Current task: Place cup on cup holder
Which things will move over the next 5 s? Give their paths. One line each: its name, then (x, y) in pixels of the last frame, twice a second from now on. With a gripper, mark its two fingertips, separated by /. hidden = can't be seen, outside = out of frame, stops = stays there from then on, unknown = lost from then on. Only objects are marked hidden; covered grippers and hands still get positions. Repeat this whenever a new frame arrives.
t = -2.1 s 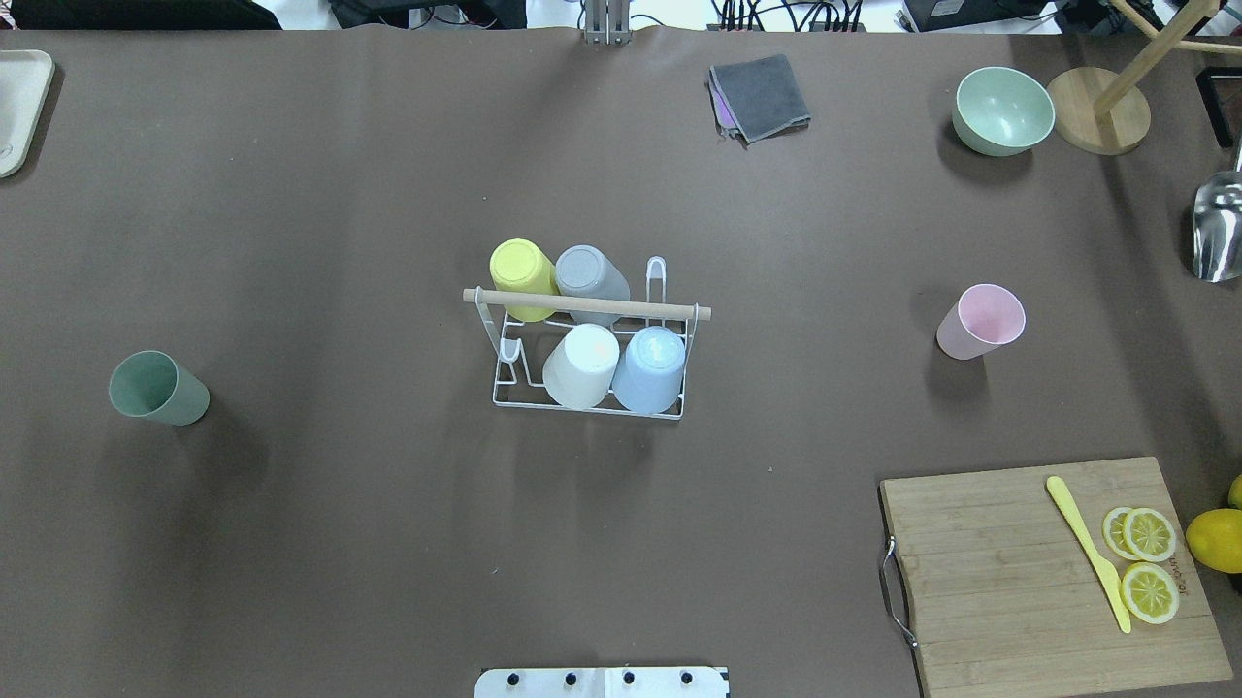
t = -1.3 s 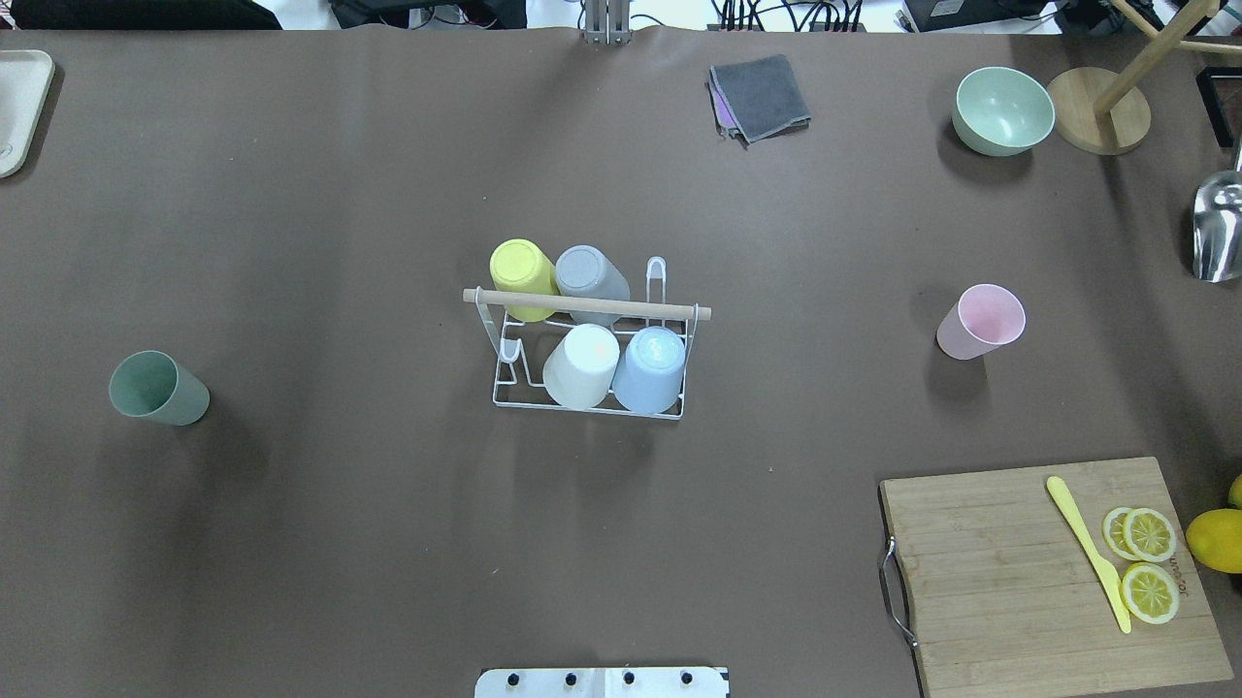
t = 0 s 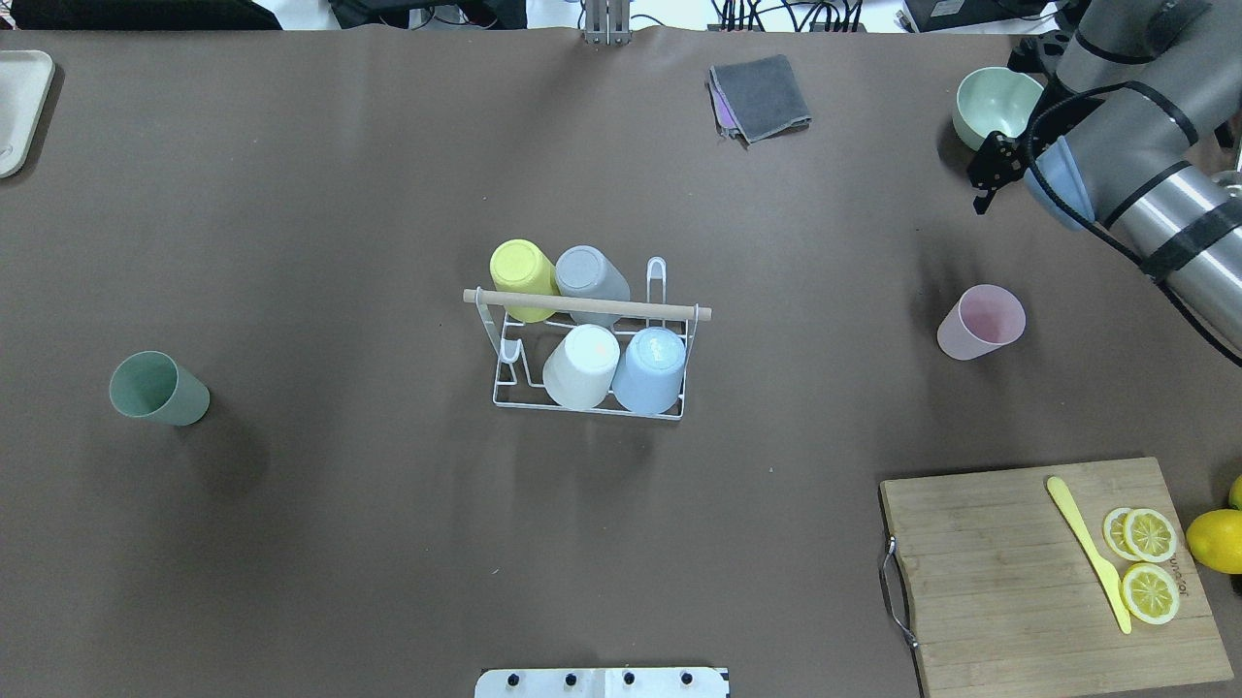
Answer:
pink cup: (980, 322) (980, 322) (980, 322) (980, 322) (980, 321) (980, 320) (980, 319) (975, 311) (958, 285) (923, 252) (907, 219)
robot's left gripper: outside outside outside outside/(44, 120) (5, 191)/(96, 188) (61, 246)/(145, 246) (94, 288)/(174, 290) (109, 317)/(188, 322) (124, 338)/(202, 345) (123, 358)/(199, 366) (117, 364)/(194, 371)
robot's right gripper: (980, 210)/(1051, 209) (938, 233)/(1006, 233) (937, 268)/(1005, 264) (942, 294)/(1007, 291) (933, 316)/(997, 313) (932, 331)/(997, 329) (935, 336)/(996, 335) (939, 324)/(986, 323) (921, 293)/(964, 293) (883, 264)/(915, 262) (865, 226)/(884, 225)

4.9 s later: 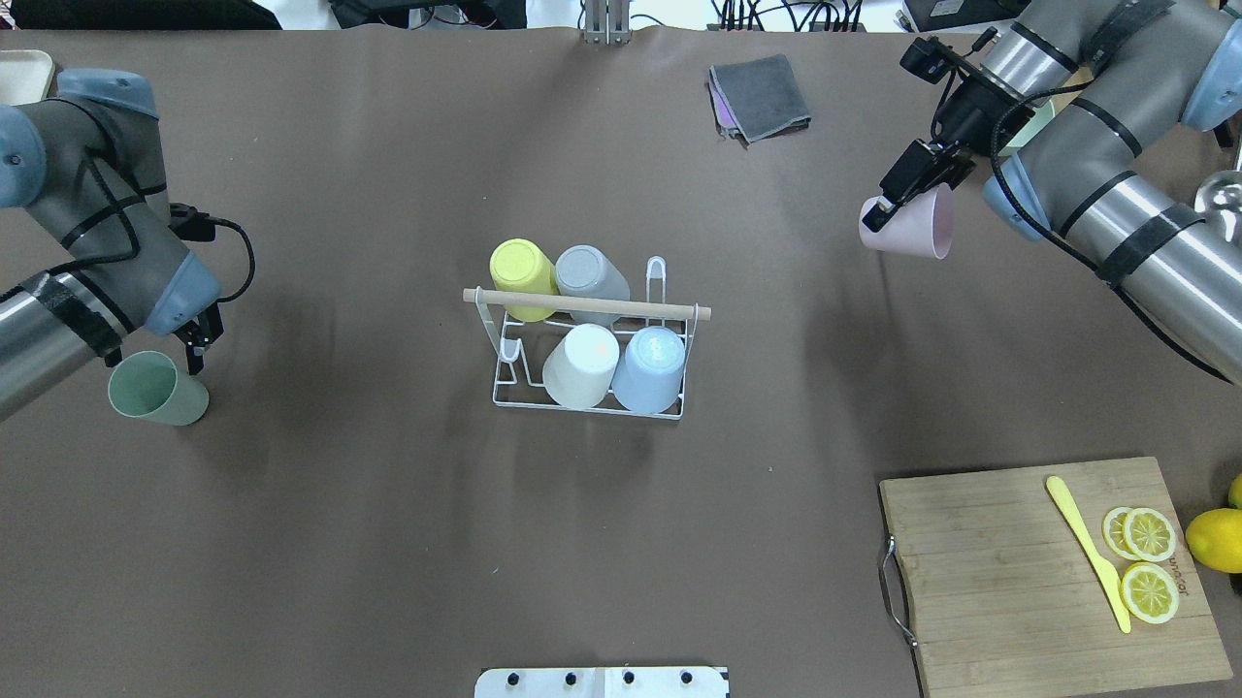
pink cup: (908, 221) (914, 201) (981, 140) (992, 153) (974, 170) (922, 185) (853, 194) (791, 196) (736, 187) (686, 203) (656, 223)
green cup: (159, 388) (159, 388) (159, 388) (159, 388) (155, 392) (151, 398) (151, 403) (134, 333) (113, 210) (124, 132) (128, 47)
robot's left gripper: (118, 363)/(194, 371) (118, 365)/(194, 372) (122, 365)/(198, 373) (131, 364)/(207, 369) (122, 390)/(198, 395) (125, 412)/(198, 417) (144, 420)/(198, 422) (130, 348)/(185, 345) (118, 220)/(172, 212) (136, 134)/(185, 122) (139, 35)/(187, 19)
robot's right gripper: (869, 231)/(890, 230) (876, 215)/(871, 209) (965, 145)/(927, 135) (994, 173)/(949, 142) (990, 177)/(946, 133) (917, 222)/(877, 175) (857, 219)/(817, 172) (795, 220)/(754, 173) (737, 209)/(699, 162) (688, 228)/(651, 181) (660, 249)/(622, 202)

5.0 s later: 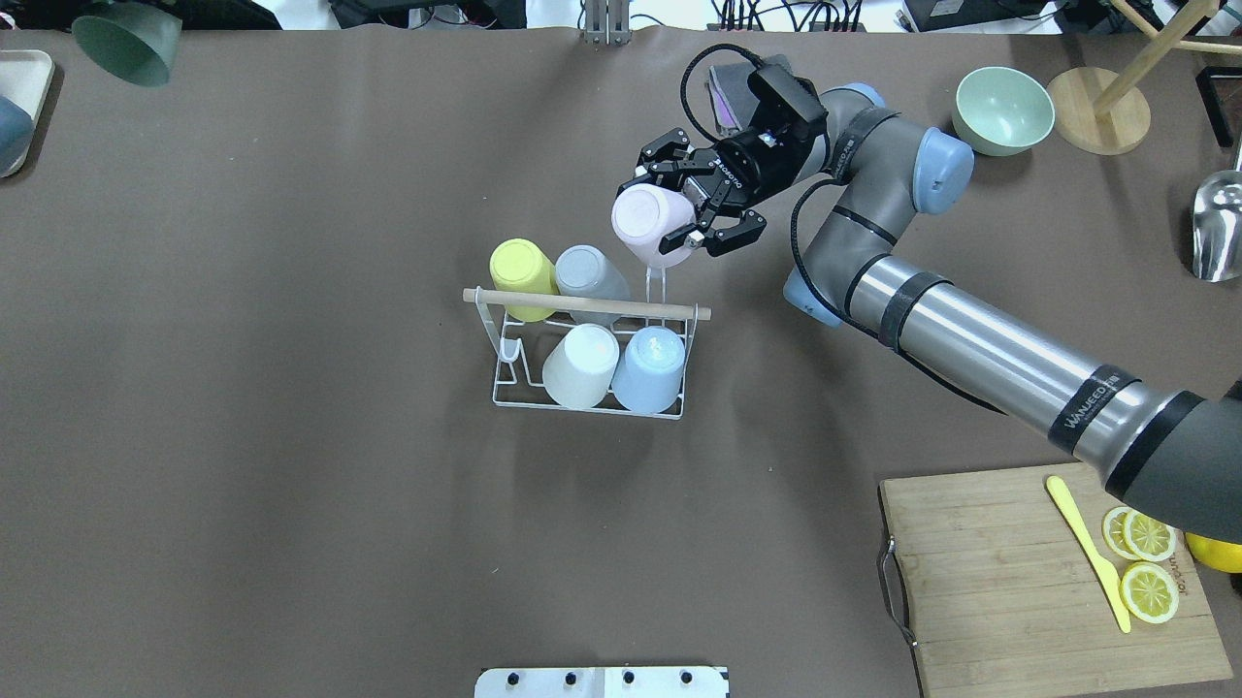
pink cup: (654, 225) (642, 246) (648, 265) (657, 284) stops
green cup: (128, 41) hidden hidden (351, 6) (433, 142) (473, 263) (485, 318) (487, 320) (478, 313) (501, 354) (514, 378)
robot's left gripper: (139, 28)/(187, 12) outside outside outside (418, 105)/(467, 104) (462, 239)/(513, 245) (472, 284)/(522, 292) (471, 286)/(521, 294) (463, 279)/(514, 287) (439, 281)/(512, 292) (433, 270)/(507, 281)
robot's right gripper: (659, 250)/(621, 204) (645, 274)/(606, 229) (646, 279)/(605, 233) (725, 219)/(675, 154) (934, 221)/(878, 163) (1025, 148)/(955, 149) (926, 120)/(905, 186) (910, 205)/(942, 266) (968, 292)/(1022, 329) (1019, 305)/(1082, 317) (1056, 298)/(1122, 301)

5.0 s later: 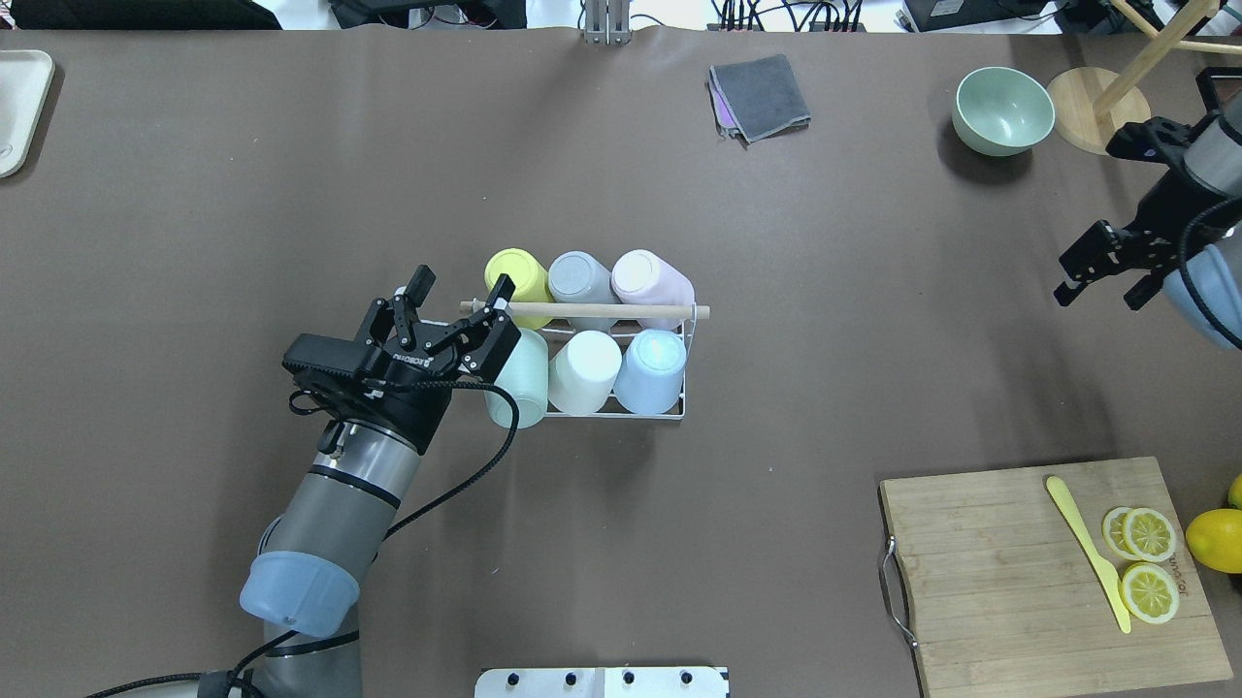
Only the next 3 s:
robot's left gripper: (431, 267)/(505, 277) (377, 136)/(456, 144) (276, 26)/(360, 40) (129, 1)/(217, 14) (27, 50)/(114, 57) outside outside
robot's right gripper: (1060, 299)/(1126, 301) (1155, 272)/(1227, 274) outside outside outside outside outside

